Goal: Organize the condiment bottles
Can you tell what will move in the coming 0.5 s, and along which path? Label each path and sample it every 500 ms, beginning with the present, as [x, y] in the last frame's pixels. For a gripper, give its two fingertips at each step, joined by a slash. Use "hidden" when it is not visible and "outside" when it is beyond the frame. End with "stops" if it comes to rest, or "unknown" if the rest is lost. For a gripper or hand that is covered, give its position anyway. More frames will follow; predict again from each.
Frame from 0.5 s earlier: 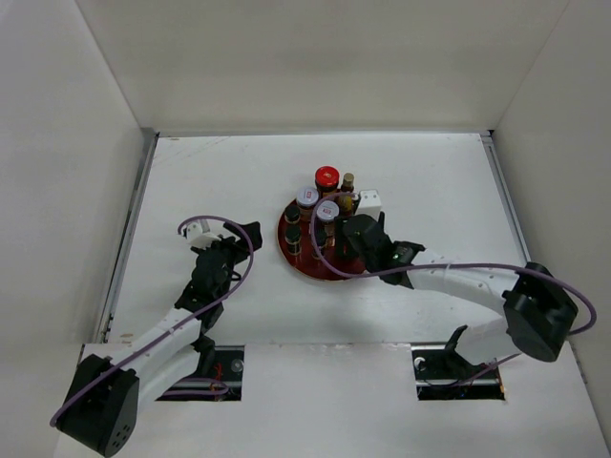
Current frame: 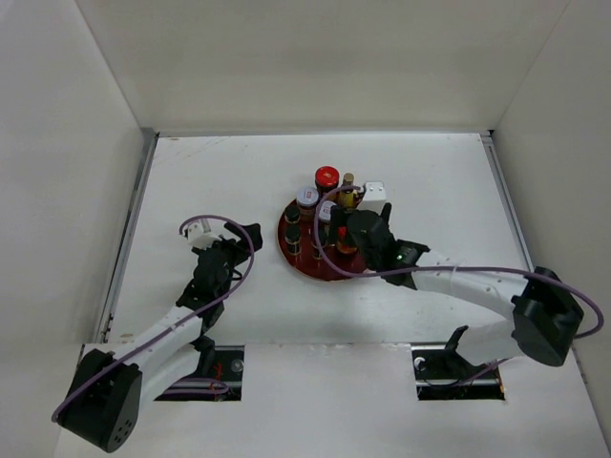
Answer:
robot's right gripper: [332, 222]/[364, 220] [421, 191]/[451, 207]

